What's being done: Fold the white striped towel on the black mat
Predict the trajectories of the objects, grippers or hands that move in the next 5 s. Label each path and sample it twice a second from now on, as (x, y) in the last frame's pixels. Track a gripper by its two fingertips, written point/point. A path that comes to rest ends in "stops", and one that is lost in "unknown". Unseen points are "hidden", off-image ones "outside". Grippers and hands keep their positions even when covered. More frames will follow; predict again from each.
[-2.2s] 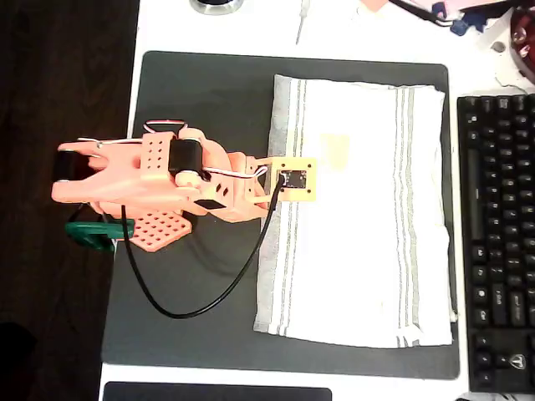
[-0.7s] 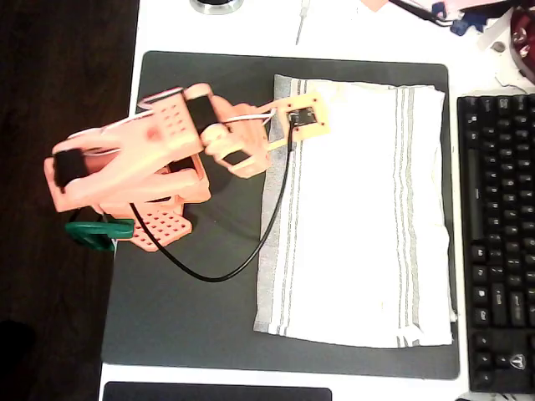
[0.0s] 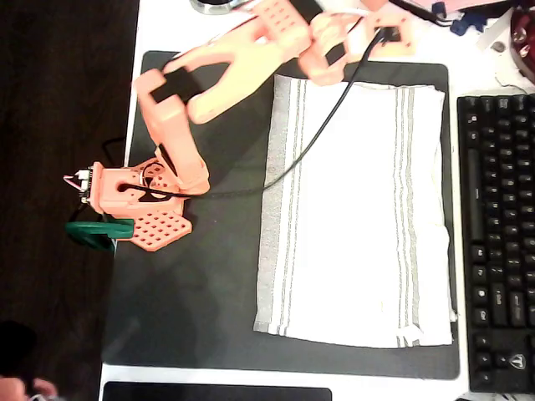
white striped towel: (354, 212) (354, 212) (354, 212) (354, 209) (354, 205) (355, 200) (355, 196) (354, 202) (350, 241) stops
orange robot gripper: (339, 71)/(339, 60) (354, 80)/(356, 55) (353, 91)/(358, 62) (350, 88)/(355, 66) (348, 81)/(351, 68) (349, 77)/(351, 70) (360, 83)/(361, 76) (363, 117)/(364, 110) (335, 250)/(338, 243) (311, 254)/(315, 242) (285, 212)/(289, 196)

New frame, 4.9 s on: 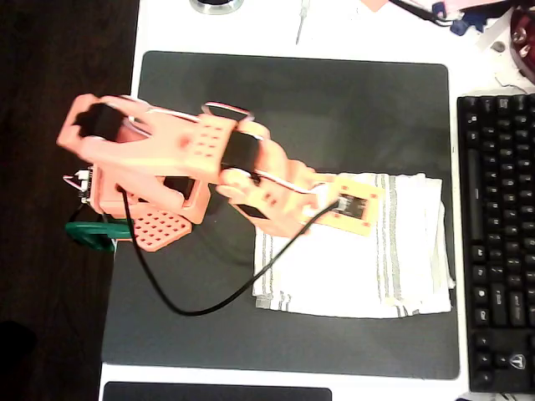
white striped towel: (350, 244) (350, 244) (350, 244) (350, 244) (350, 244) (350, 244) (350, 244) (351, 244) (349, 245) (324, 242) (330, 246)
orange robot gripper: (292, 217)/(297, 199) (257, 193)/(257, 184) (246, 197)/(247, 189) (244, 201)/(250, 195) (242, 227)/(262, 223) (243, 231)/(274, 225) (245, 227)/(273, 221) (252, 231)/(269, 226) (257, 233)/(265, 230) (241, 224)/(248, 221) (283, 222)/(290, 220)

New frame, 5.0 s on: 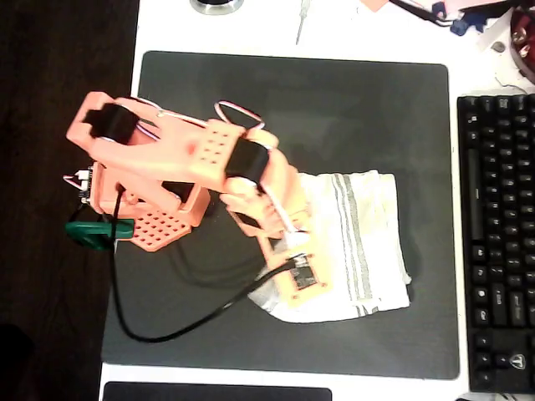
white striped towel: (330, 246) (358, 246) (369, 247) stops
orange robot gripper: (283, 222)/(290, 220) (371, 231)/(378, 227) (394, 239)/(406, 227) (387, 210)/(398, 193) (380, 209)/(388, 194) (380, 240)/(386, 228) (380, 271)/(384, 263) (322, 234)/(325, 227) (265, 198)/(266, 190) (256, 198)/(257, 191) (248, 199)/(248, 191)

